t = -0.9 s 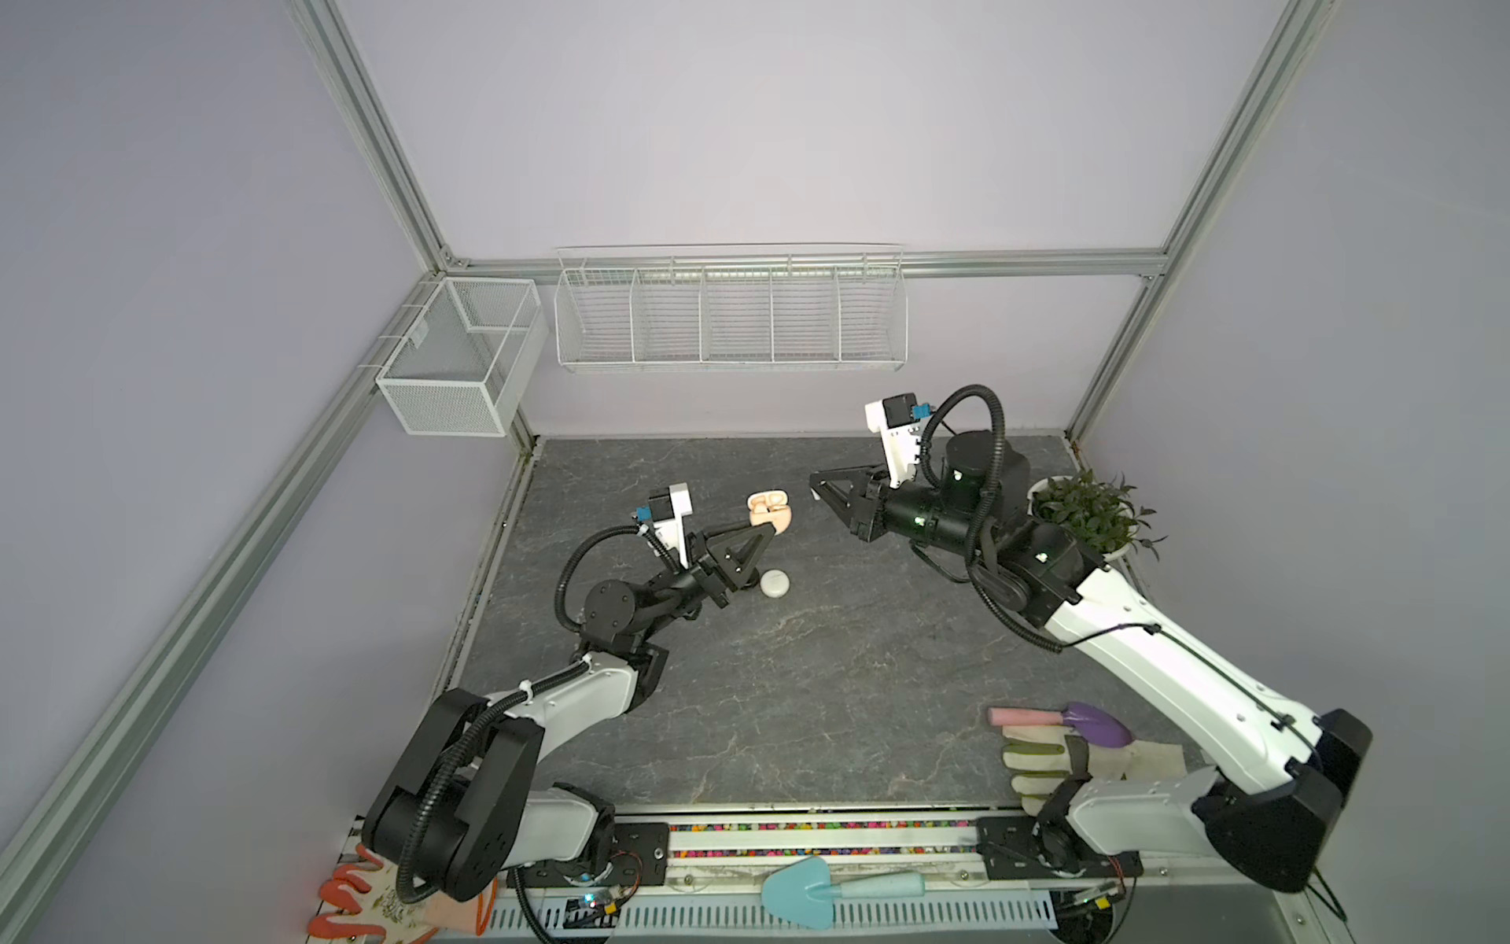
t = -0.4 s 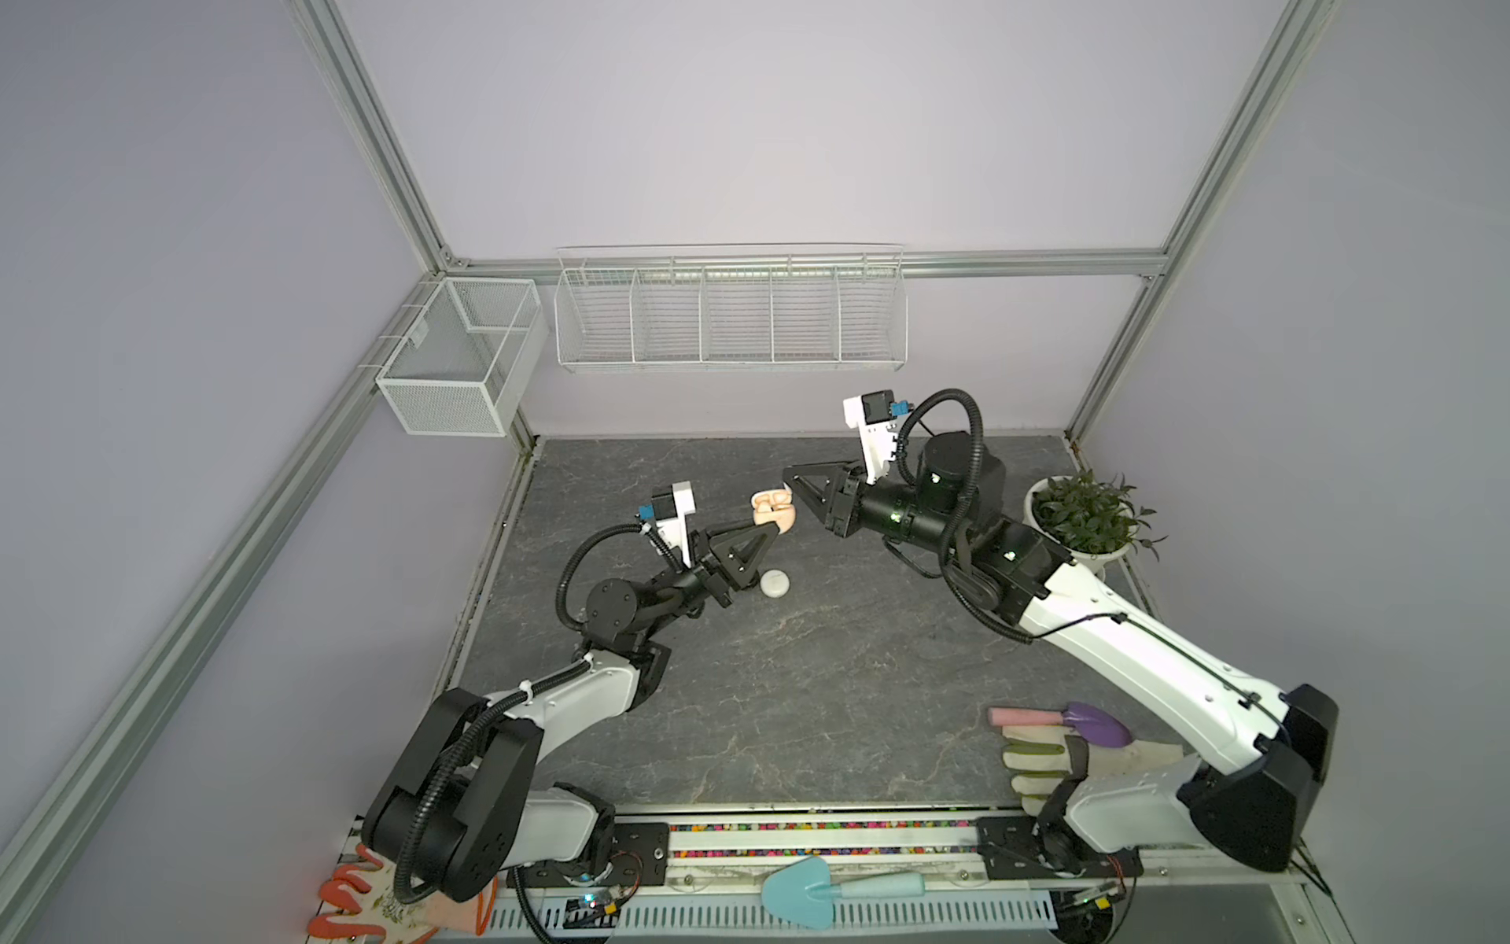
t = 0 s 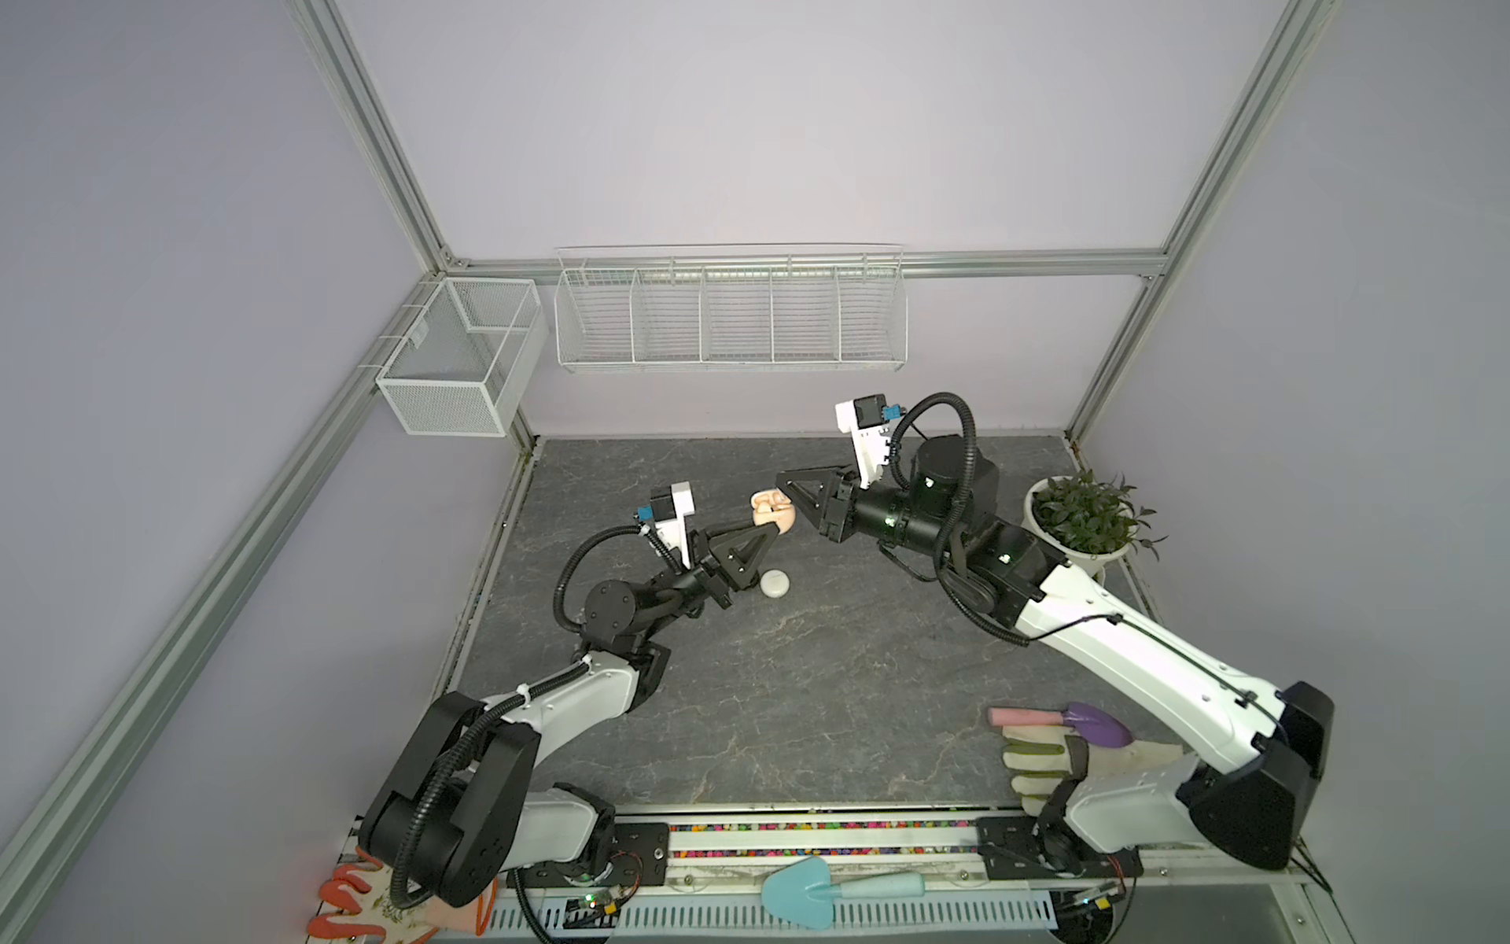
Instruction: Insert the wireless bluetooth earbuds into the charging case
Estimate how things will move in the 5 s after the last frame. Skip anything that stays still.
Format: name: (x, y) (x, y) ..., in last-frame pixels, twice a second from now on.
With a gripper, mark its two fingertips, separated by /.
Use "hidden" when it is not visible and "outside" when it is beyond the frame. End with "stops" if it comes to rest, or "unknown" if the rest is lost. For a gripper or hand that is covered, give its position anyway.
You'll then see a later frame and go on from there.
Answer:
pink charging case: (771, 510) (770, 511) (769, 512) (768, 512) (767, 513) (767, 515) (767, 517) (778, 525) (789, 534) (800, 540) (800, 542)
left gripper: (764, 524)/(779, 526) (763, 525)/(777, 528) (762, 526)/(776, 529) (761, 526)/(775, 530) (760, 527)/(774, 532) (760, 529)/(774, 534) (760, 531)/(774, 536) (769, 536)/(782, 543) (778, 541)/(791, 551) (787, 544)/(800, 557) (790, 547)/(802, 559)
right gripper: (776, 477)/(781, 486) (771, 483)/(776, 493) (766, 489)/(771, 498) (766, 494)/(771, 501) (767, 498)/(771, 505) (766, 499)/(771, 506) (762, 493)/(769, 500) (772, 504)/(779, 514) (782, 515)/(789, 527) (792, 524)/(797, 538) (787, 541)/(799, 553)

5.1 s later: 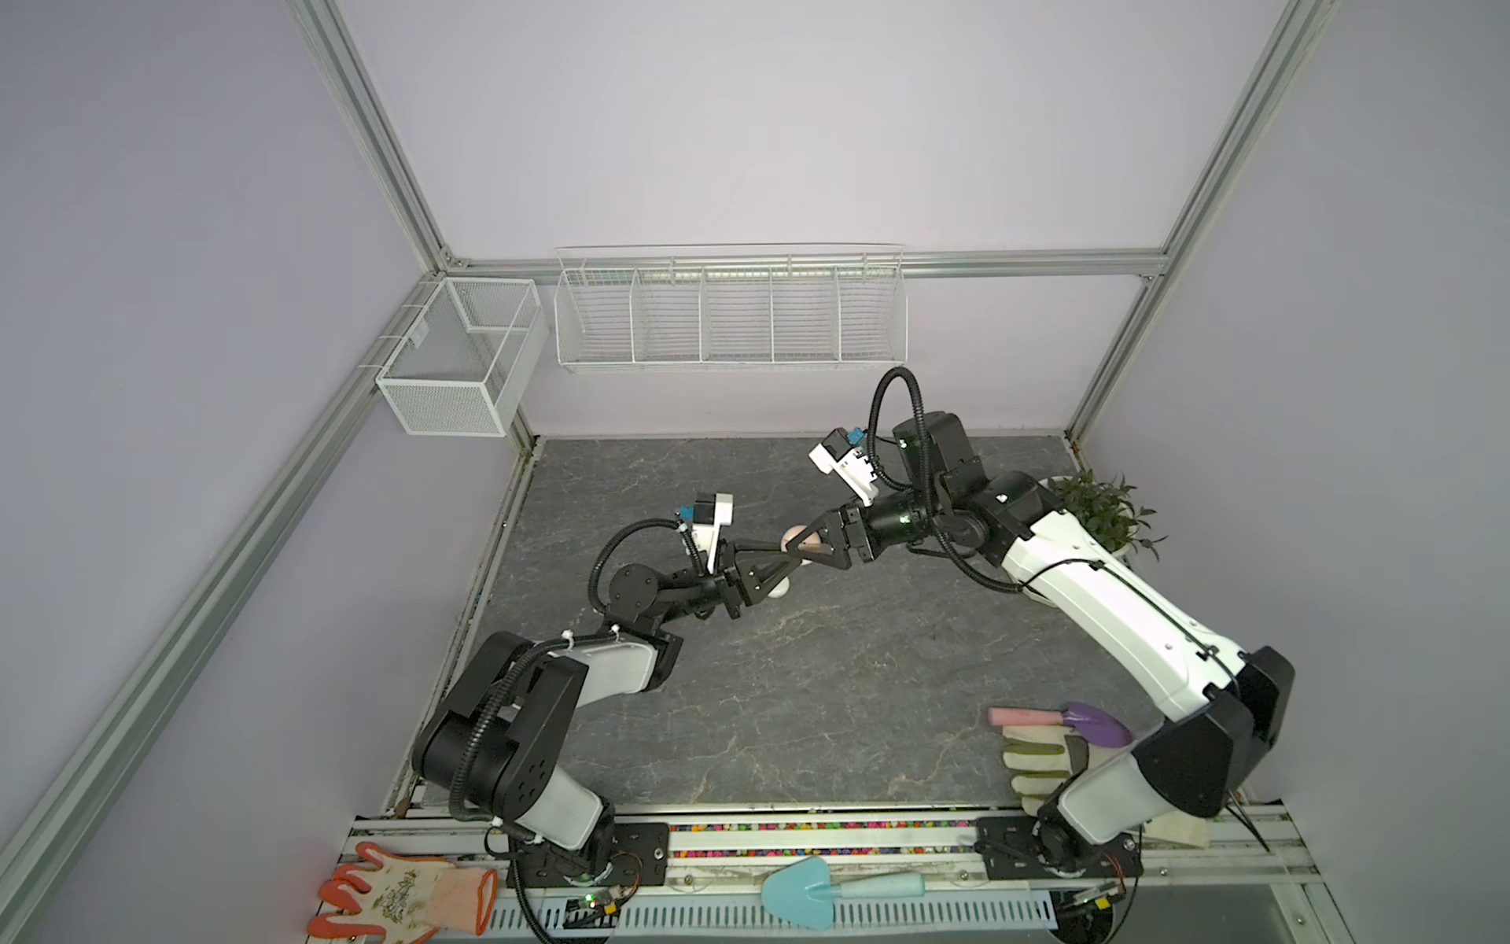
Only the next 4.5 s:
pink charging case: (800, 543) (802, 548) (802, 549) (800, 552) (789, 564) (779, 576) (757, 612) stops
left gripper: (790, 548)/(802, 559) (793, 552)/(802, 564) (793, 554)/(802, 565) (791, 557)/(800, 568) (780, 569)/(791, 578) (769, 581)/(781, 588) (752, 606)/(763, 620) (723, 579)/(730, 609) (659, 561)/(665, 599) (635, 560)/(643, 598)
right gripper: (786, 545)/(800, 557) (790, 562)/(802, 569) (797, 556)/(806, 564) (807, 554)/(811, 565) (829, 561)/(821, 591) (852, 569)/(830, 618) (850, 576)/(837, 601) (883, 583)/(892, 606) (953, 580)/(957, 616) (977, 567)/(977, 606)

